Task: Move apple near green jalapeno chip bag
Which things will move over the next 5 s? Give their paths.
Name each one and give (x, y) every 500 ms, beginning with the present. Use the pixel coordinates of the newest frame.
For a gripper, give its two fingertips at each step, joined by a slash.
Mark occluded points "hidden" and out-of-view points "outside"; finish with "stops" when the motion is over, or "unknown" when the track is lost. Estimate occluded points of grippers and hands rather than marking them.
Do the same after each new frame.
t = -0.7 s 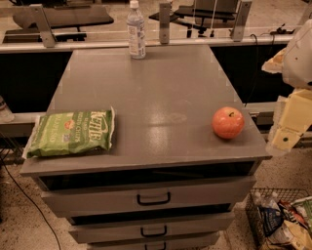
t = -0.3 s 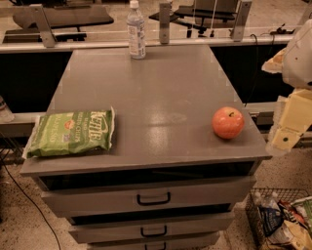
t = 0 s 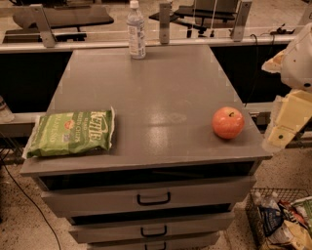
red apple: (228, 123) (228, 123) (228, 123) (228, 123) (228, 123) (228, 116) (228, 109) (217, 100) (207, 90) (190, 85) (160, 88)
robot gripper: (270, 148)/(264, 68) (260, 143)/(260, 73) (249, 142)/(254, 80) (238, 141)/(245, 89) (223, 135)/(231, 101) (222, 128)/(228, 100) (221, 122)/(225, 99) (211, 113)/(215, 89) (202, 105)/(205, 80) (186, 100)/(188, 75) (157, 103)/(158, 77)

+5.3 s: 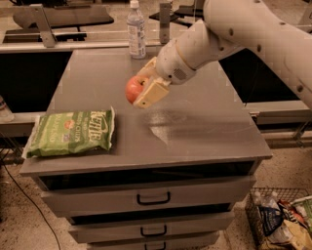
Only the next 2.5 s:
red apple: (140, 90) (134, 98) (127, 106) (126, 108) stops
robot gripper: (138, 105)/(137, 78) (132, 113)/(130, 86) (126, 121)/(123, 95) (126, 122)/(123, 96) (131, 126)/(127, 86) (136, 130)/(131, 77)

